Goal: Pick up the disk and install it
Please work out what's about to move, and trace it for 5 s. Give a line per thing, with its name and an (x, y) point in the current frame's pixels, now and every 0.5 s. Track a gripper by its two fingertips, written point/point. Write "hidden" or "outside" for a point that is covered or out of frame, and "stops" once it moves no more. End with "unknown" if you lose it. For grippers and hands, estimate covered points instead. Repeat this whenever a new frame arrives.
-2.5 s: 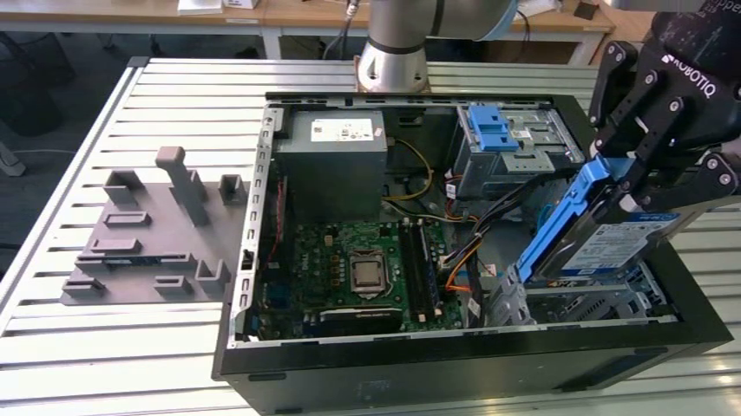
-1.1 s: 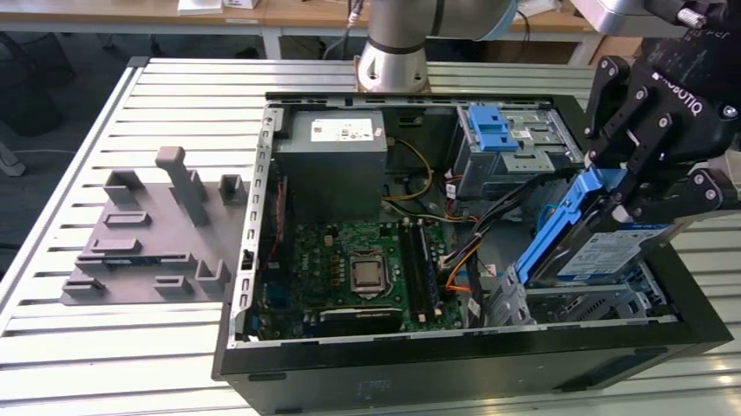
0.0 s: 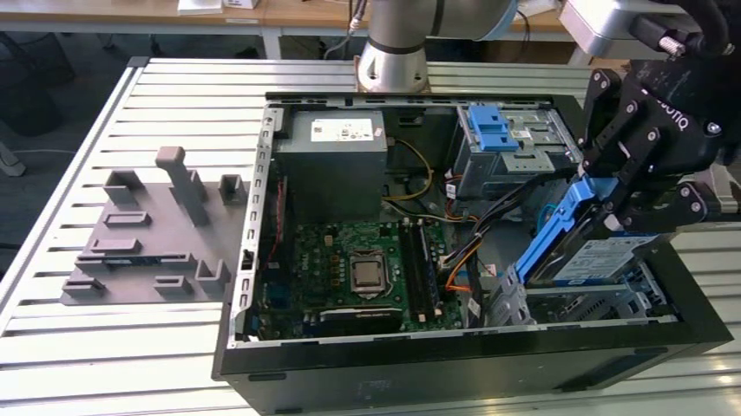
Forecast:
hard disk in blue caddy: (592, 244) (587, 248) (583, 253) (578, 259) (569, 269) (561, 280) (553, 289) stops
gripper: (579, 207)/(592, 233) (576, 210)/(589, 237) (573, 214)/(586, 241) (570, 218)/(583, 244) (568, 221)/(581, 247) (566, 224)/(578, 250) (564, 224)/(577, 254) (561, 226)/(576, 258) (560, 237)/(569, 256) (561, 249)/(562, 252) (559, 253)/(559, 254)

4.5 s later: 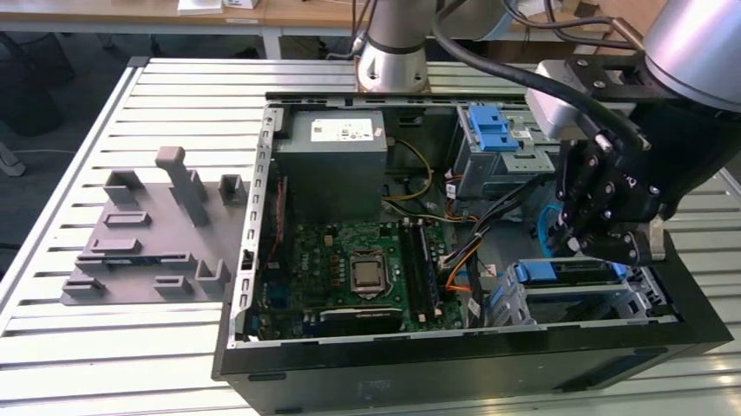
gripper: (561, 249)/(562, 252) (559, 253)/(559, 254) (557, 255)/(557, 256) (555, 258)/(555, 258) (561, 258)/(561, 258) (571, 257)/(572, 258) (582, 257)/(582, 257) (593, 256)/(593, 256) (597, 252)/(597, 252) (599, 243)/(599, 244) (607, 239)/(608, 240)

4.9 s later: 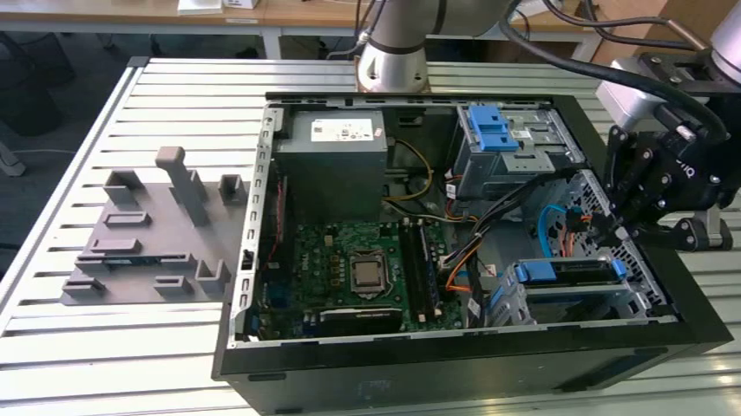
gripper: (605, 240)/(606, 240) (615, 238)/(615, 238) (620, 237)/(620, 238) (619, 236)/(620, 237) (623, 235)/(623, 235) (621, 230)/(621, 231) (612, 226)/(612, 227) (607, 222)/(607, 222) (605, 220)/(605, 221) (603, 214)/(603, 214) (603, 211)/(605, 218)

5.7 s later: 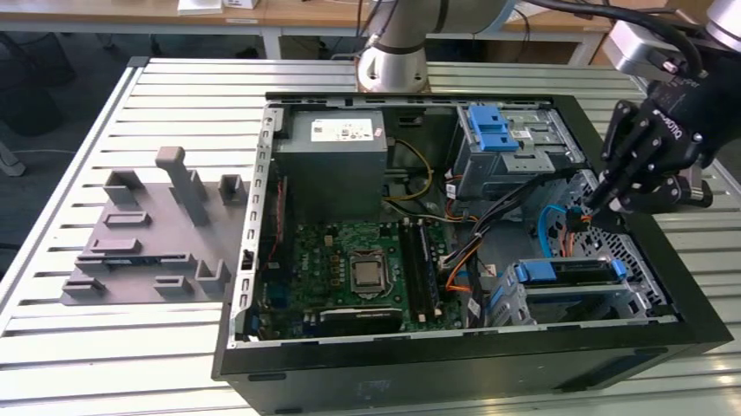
gripper: (597, 206)/(601, 218) (595, 207)/(600, 218) (597, 211)/(602, 222) (600, 211)/(605, 222) (601, 212)/(606, 223) (602, 216)/(604, 221) (598, 217)/(600, 222) (599, 220)/(601, 225) (598, 222)/(601, 228) stops

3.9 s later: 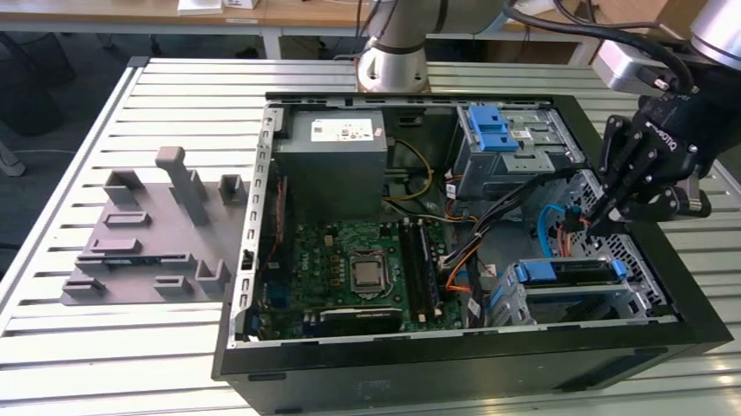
gripper: (599, 222)/(601, 227) (595, 224)/(597, 229) (595, 224)/(597, 229) (593, 224)/(595, 229) (590, 226)/(593, 231) (590, 229)/(593, 235) (592, 232)/(595, 237) (592, 230)/(595, 236) (592, 233)/(594, 239) (595, 241)/(597, 247) (593, 242)/(596, 248)

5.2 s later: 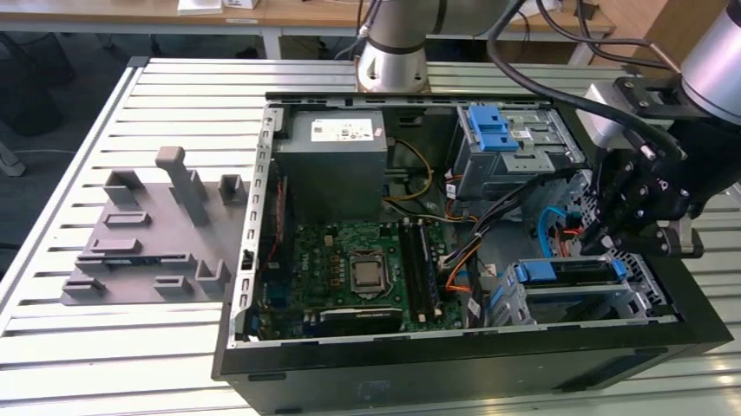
gripper: (592, 243)/(595, 249) (594, 247)/(597, 253) (593, 248)/(596, 255) (591, 246)/(594, 252) (592, 249)/(595, 255) (593, 252)/(595, 259) stops

